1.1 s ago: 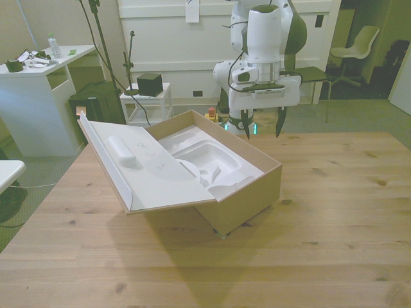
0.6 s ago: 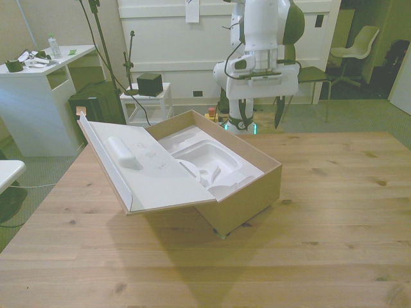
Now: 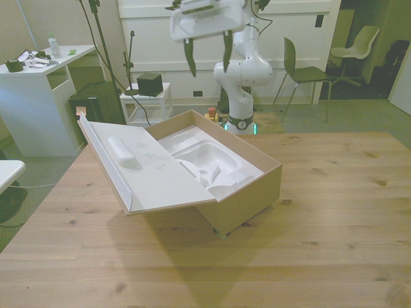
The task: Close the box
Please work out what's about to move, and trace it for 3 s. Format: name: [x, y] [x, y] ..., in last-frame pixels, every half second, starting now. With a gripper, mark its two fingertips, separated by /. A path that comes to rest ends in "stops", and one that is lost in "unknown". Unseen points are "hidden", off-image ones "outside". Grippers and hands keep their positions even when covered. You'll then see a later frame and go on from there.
brown cardboard box with hinged lid: [184, 171] [184, 171] [184, 171] [184, 171] [186, 170] [195, 167] [212, 157]
gripper: [196, 74]/[224, 69] [125, 67]/[146, 61] [71, 81]/[88, 82] [51, 112]/[63, 118] [63, 142]/[76, 149] [85, 142]/[103, 145] [200, 124]/[232, 118]

